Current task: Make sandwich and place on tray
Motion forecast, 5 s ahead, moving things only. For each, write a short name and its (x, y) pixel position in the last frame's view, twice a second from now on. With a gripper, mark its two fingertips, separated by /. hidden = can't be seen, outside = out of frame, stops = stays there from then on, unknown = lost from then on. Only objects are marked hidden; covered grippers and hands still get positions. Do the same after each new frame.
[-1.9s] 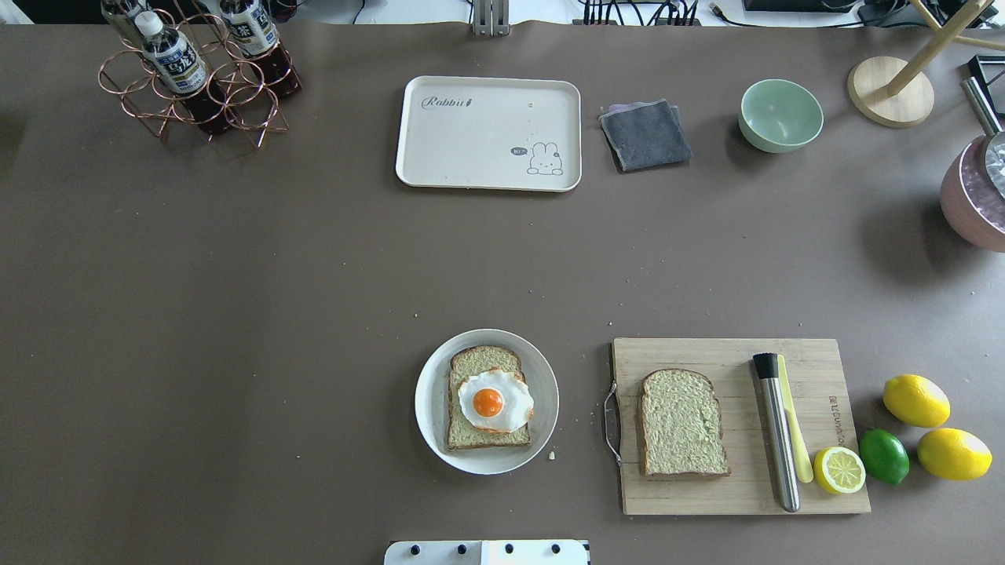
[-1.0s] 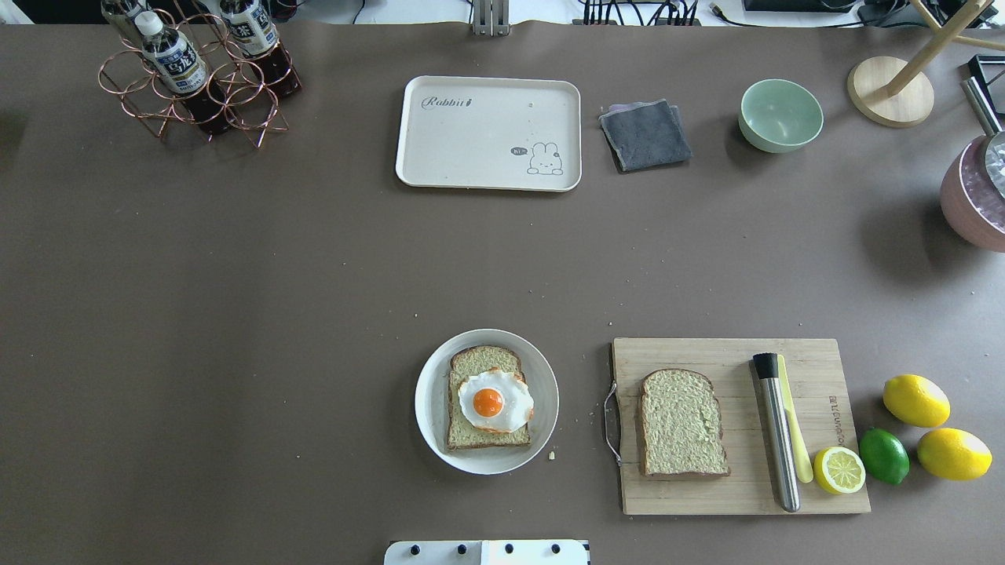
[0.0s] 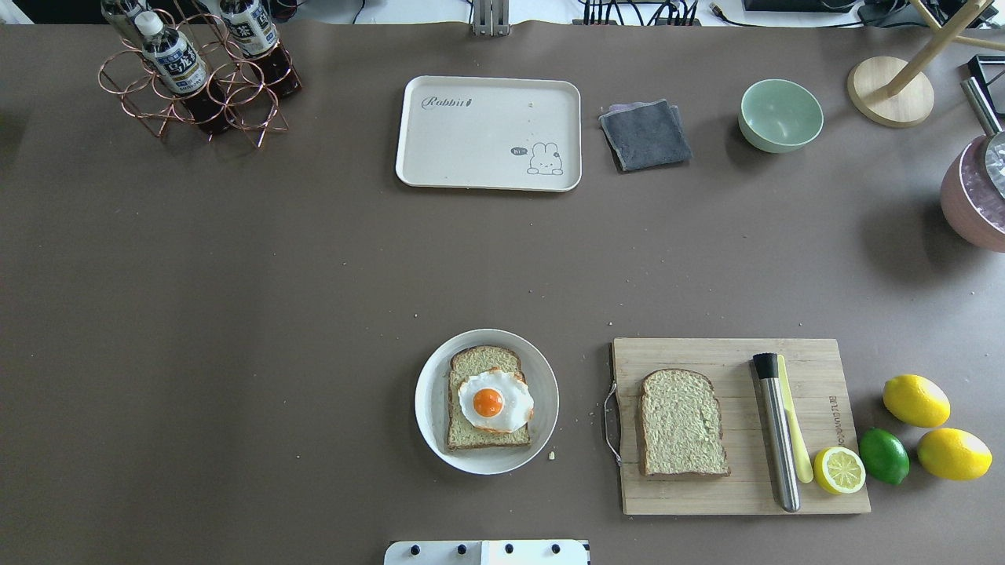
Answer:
robot's right gripper: outside outside outside outside (873, 280)/(928, 289) (752, 347)/(805, 361) (697, 396)/(747, 411) (687, 412)/(736, 424) (686, 421)/(725, 430) (688, 425)/(717, 431) (696, 416)/(703, 417)

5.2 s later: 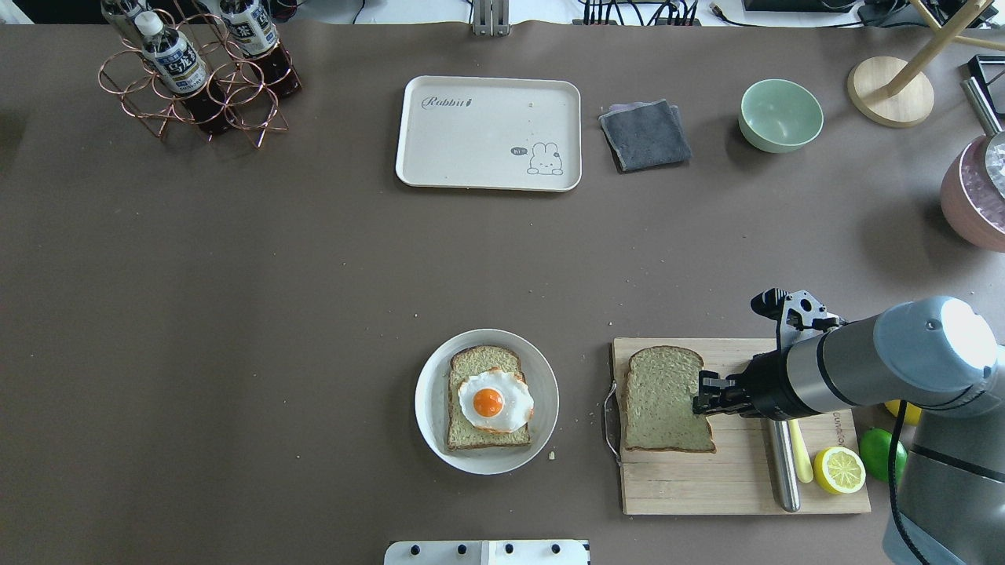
plain bread slice: (667, 400) (598, 380) (511, 400) (483, 405) (480, 402) stops
robot's left gripper: outside outside outside outside outside outside outside outside (111, 269)/(172, 261) (318, 337)/(377, 333) (387, 378)/(436, 375)
robot's right gripper: (692, 406)/(697, 407) (630, 383)/(633, 384) (543, 401)/(546, 402) (506, 408)/(510, 409) (509, 404)/(512, 405) (513, 399)/(516, 400) (501, 383)/(542, 391) (592, 285)/(643, 302) (766, 243)/(813, 251) (890, 253)/(937, 252) (957, 257)/outside

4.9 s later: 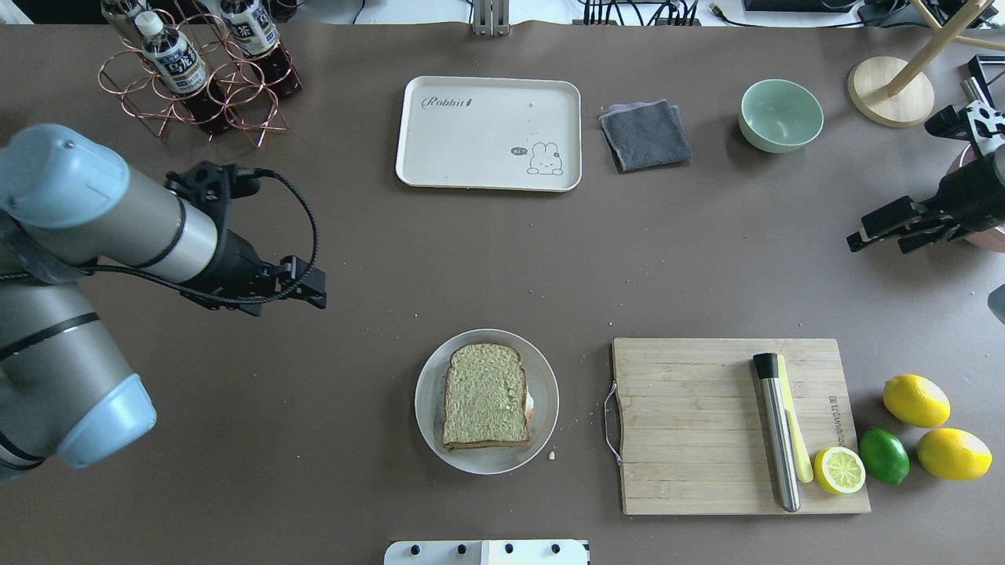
plain bread slice: (485, 397) (485, 397) (488, 397) (486, 350) (484, 300) (482, 236) (484, 143) (487, 127) (488, 127) stops
round white plate: (487, 402) (487, 402) (490, 402) (487, 355) (484, 306) (483, 242) (485, 150) (487, 135) stops
brown-crusted bread slice: (488, 399) (488, 399) (491, 399) (489, 354) (486, 306) (484, 244) (487, 152) (488, 137) (489, 136) stops
fried egg: (495, 402) (495, 402) (499, 402) (497, 356) (494, 307) (492, 244) (493, 150) (495, 135) (496, 134) stops
robot's left gripper: (378, 370)/(430, 367) (404, 394)/(440, 392) (420, 401)/(430, 400) (427, 397)/(428, 397) (420, 341)/(421, 340) (416, 229)/(418, 229) (422, 150)/(423, 150) (424, 133)/(426, 133) (428, 133)/(429, 132) (437, 137)/(439, 136) (426, 134)/(441, 130)
robot's right gripper: (948, 256)/(995, 252) (971, 262)/outside (977, 264)/outside (979, 264)/outside (981, 265)/outside (991, 272)/outside (994, 275)/outside stops

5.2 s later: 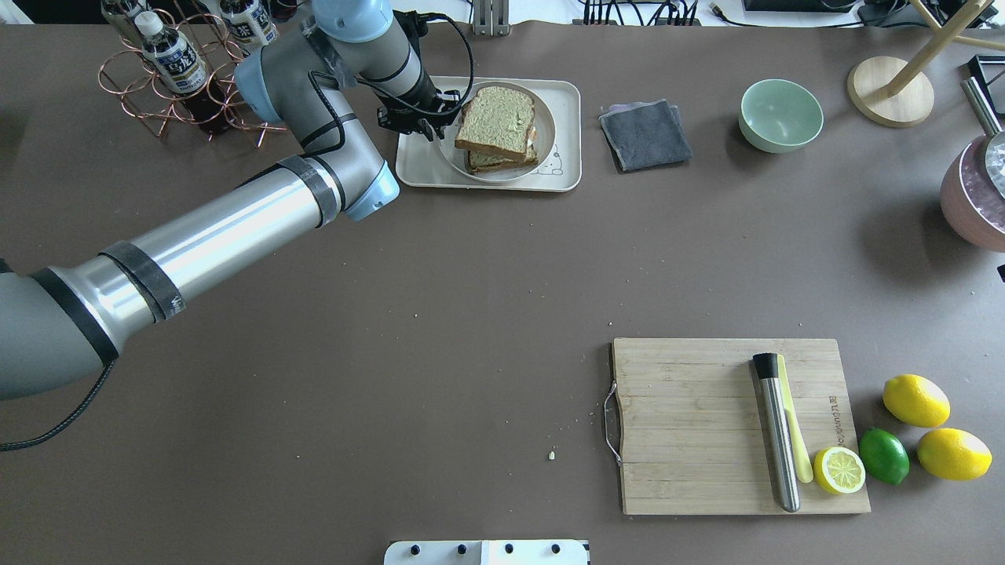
robot's left gripper: (418, 125)/(433, 121) (327, 117)/(347, 114) (110, 129)/(150, 135) outside outside outside outside stops
robot's right gripper: (995, 278)/outside (994, 277)/outside outside outside outside outside outside stops

